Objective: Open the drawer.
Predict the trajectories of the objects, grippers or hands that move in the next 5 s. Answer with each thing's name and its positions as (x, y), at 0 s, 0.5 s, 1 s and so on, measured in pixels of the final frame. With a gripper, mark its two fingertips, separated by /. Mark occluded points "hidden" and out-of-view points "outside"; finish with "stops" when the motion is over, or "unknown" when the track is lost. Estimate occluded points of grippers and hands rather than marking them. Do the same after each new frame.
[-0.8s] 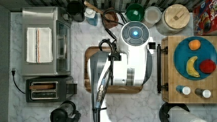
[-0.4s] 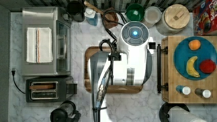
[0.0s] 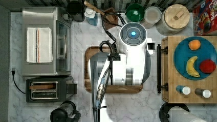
gripper: (133, 62)/(119, 51) (139, 59)/(122, 54) (143, 60)/(127, 58) (156, 63)/(139, 62) (169, 63)/(152, 62) (170, 61)/(153, 60) (168, 61)/(152, 60) (167, 61)/(152, 60) (165, 62)/(150, 60) (165, 62)/(150, 61) (162, 64)/(149, 63)

